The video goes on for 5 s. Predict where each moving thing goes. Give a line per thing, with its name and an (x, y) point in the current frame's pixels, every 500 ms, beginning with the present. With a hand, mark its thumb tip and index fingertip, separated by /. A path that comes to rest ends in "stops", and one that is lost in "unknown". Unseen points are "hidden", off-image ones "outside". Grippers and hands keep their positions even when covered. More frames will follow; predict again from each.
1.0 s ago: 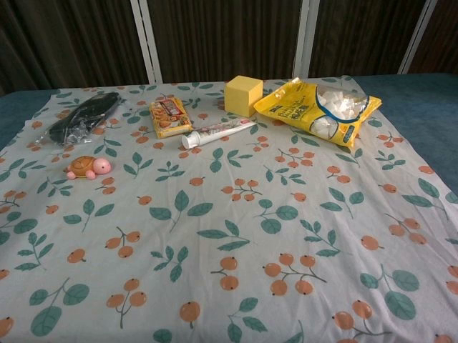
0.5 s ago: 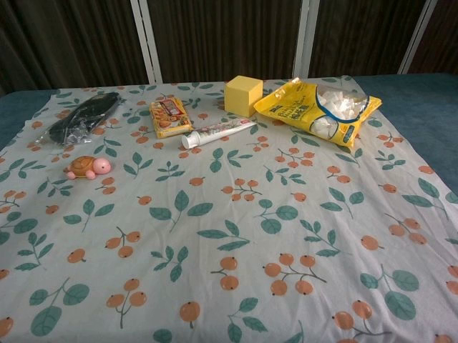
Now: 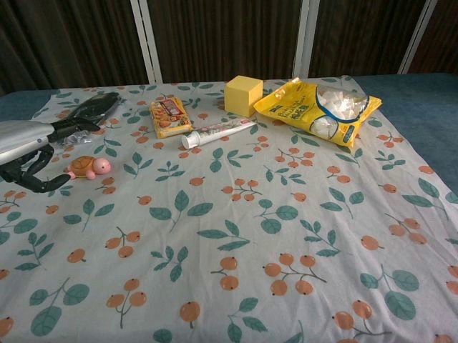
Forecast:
pink toy turtle with orange shell: (88, 167) (88, 167) (88, 167) (88, 169) (91, 171) (92, 172) (94, 174) stops
left robot hand: (69, 177)/(99, 129) (84, 171)/(98, 144) (73, 175)/(91, 151) (70, 177)/(85, 157) (74, 175)/(84, 160) (75, 177)/(88, 157) (79, 182)/(104, 143) (87, 186)/(104, 155) (84, 185)/(95, 165) (85, 186)/(97, 167) (84, 181)/(105, 146)

